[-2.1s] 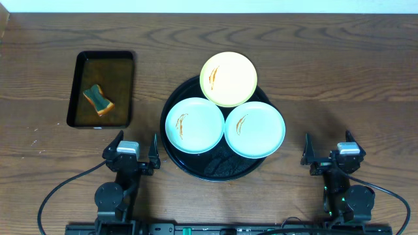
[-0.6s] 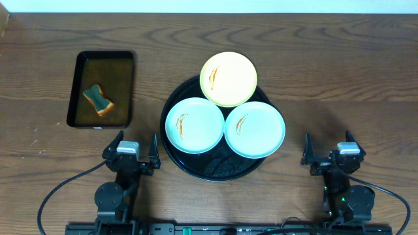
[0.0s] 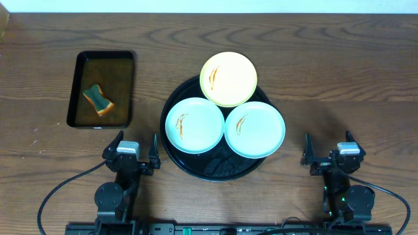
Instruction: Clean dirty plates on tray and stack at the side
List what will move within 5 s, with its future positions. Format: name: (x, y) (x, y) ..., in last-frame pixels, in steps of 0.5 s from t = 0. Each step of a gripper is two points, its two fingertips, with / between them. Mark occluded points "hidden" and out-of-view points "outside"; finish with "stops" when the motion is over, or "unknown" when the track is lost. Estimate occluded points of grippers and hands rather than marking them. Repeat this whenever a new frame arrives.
green and orange sponge: (99, 100) (99, 100) (99, 100) (99, 100) (99, 100) hidden (99, 100) (99, 100) (98, 100) (97, 97) (96, 90)
robot's left gripper: (124, 132)/(154, 135) (124, 132)/(154, 135) (154, 130)/(179, 152) (138, 118)/(168, 131) (123, 93)/(155, 95) (80, 87)/(111, 76) (68, 82)/(91, 63) (89, 96)/(103, 84) (90, 103)/(104, 94) (100, 103)/(101, 102) (87, 72)/(88, 71)

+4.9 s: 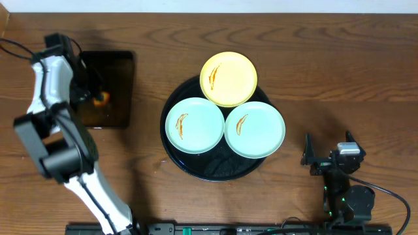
green and orange sponge: (95, 91) (96, 89) (99, 92) (102, 100) stops
robot's left gripper: (96, 91)/(97, 90) (81, 61)/(82, 60) (102, 100)/(108, 96) (93, 97)/(106, 88) (97, 97)/(104, 94) (92, 97)/(104, 92) (96, 110)/(108, 103) (106, 109)/(108, 108) (98, 110)/(113, 101) (97, 103)/(109, 96) (102, 103)/(106, 100)

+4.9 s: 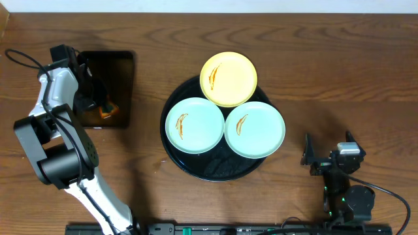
green and orange sponge: (103, 102) (103, 103) (103, 103) (103, 103) (101, 101) (84, 68) (78, 48) (74, 30) (74, 27) (76, 29) (77, 30)
robot's left gripper: (102, 103)/(106, 100) (98, 103)/(108, 97) (99, 104)/(109, 98) (102, 108)/(111, 103) (104, 103)/(105, 103) (81, 71)/(82, 70) (76, 53)/(77, 52) (74, 33)/(75, 32) (73, 32)/(74, 31) (75, 34)/(76, 34) (76, 36)/(77, 35)

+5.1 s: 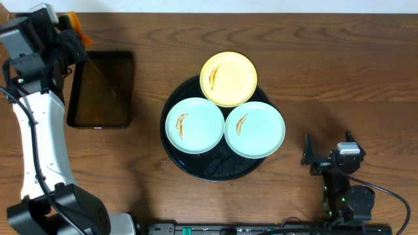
green and orange sponge: (77, 31) (77, 35) (77, 40) (78, 46) (78, 46) (78, 46) (78, 46) (78, 46) (78, 47) (78, 47) (80, 50)
robot's left gripper: (76, 36)/(77, 35) (76, 41)/(77, 40) (75, 43)/(77, 43) (77, 52)/(78, 51) (77, 52)/(78, 52) (77, 52)/(78, 52) (77, 52)/(78, 52) (77, 52)/(78, 52) (77, 52)/(78, 52) stops

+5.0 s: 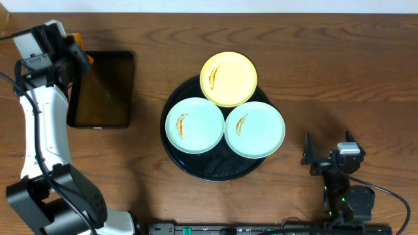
green and orange sponge: (80, 50) (87, 59) (95, 73) (73, 35) (91, 61) (62, 26) (95, 74) (72, 41) (86, 62) (73, 44) (75, 49)
robot's left gripper: (79, 55)/(80, 55) (86, 65)/(87, 65) (95, 77)/(96, 77) (67, 34)/(69, 33) (98, 76)/(99, 75) (64, 29)/(65, 29) (83, 61)/(84, 60) (85, 61)/(86, 60) (57, 36)/(58, 35) (99, 91)/(100, 91) (63, 48)/(65, 47)

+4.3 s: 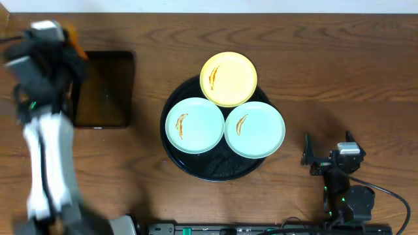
green and orange sponge: (72, 42) (74, 47) (76, 52) (78, 57) (161, 97) (199, 119) (199, 128) (197, 131) stops
robot's left gripper: (76, 56)/(77, 56) (63, 46)/(65, 46) (92, 91)/(93, 90) (92, 64)/(93, 64) (189, 105)/(190, 105) (198, 124)/(199, 124) (198, 125)/(202, 125) (191, 127)/(206, 125) (171, 122)/(189, 117) (154, 122)/(173, 113) (154, 125)/(173, 116)
robot's right gripper: (307, 134)/(344, 132) (307, 134)/(344, 132) (307, 134)/(344, 132) (307, 134)/(344, 132) (307, 134)/(344, 132) (307, 134)/(344, 132) (310, 131)/(338, 135) (298, 132)/(323, 126) (276, 110)/(304, 104) (232, 85)/(250, 77) (218, 114)/(231, 111)

